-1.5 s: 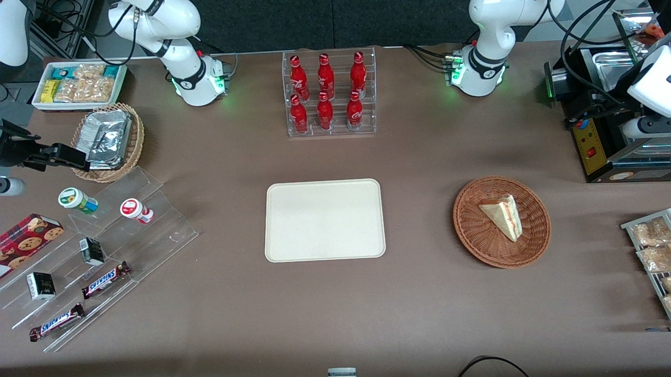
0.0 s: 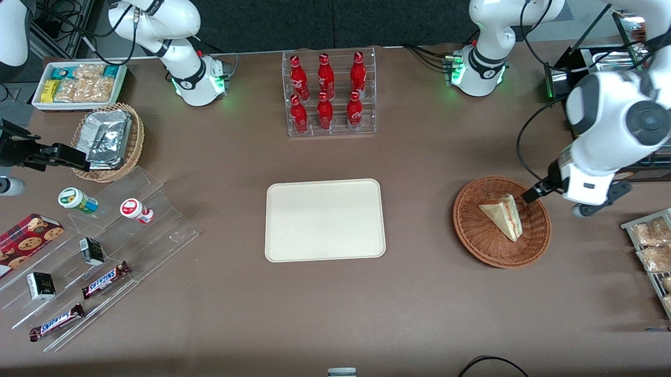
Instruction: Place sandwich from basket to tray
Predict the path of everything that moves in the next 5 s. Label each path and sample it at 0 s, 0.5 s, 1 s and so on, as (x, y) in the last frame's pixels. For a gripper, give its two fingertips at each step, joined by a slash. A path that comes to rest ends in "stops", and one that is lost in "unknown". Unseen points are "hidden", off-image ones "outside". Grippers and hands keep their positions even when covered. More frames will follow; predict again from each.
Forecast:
triangular wrapped sandwich: (503, 216) (503, 216) (503, 216) (503, 216) (505, 216) (499, 212) (460, 205) (388, 202) (339, 209) (339, 215) (339, 215)
gripper: (527, 198)/(555, 181) (517, 206)/(537, 187) (510, 213)/(526, 194) (501, 215)/(517, 196) (495, 212)/(507, 199) (502, 203)/(509, 198) (455, 184)/(460, 182) (378, 182)/(383, 181) (339, 194)/(343, 193) (337, 200)/(341, 199) (329, 202)/(348, 200)

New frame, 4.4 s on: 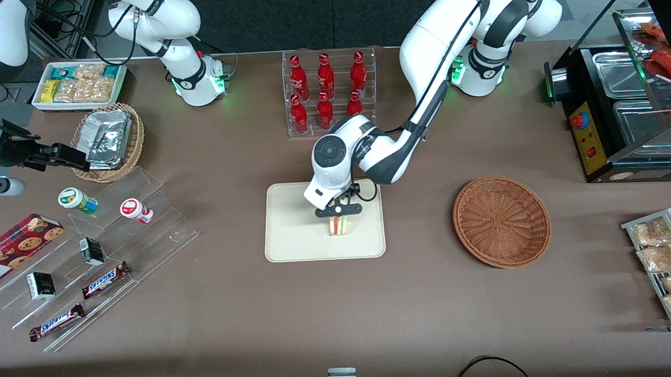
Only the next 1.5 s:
gripper: (337, 200)/(341, 199) (332, 201)/(346, 199) (336, 192)/(368, 185) (435, 186)/(469, 168)

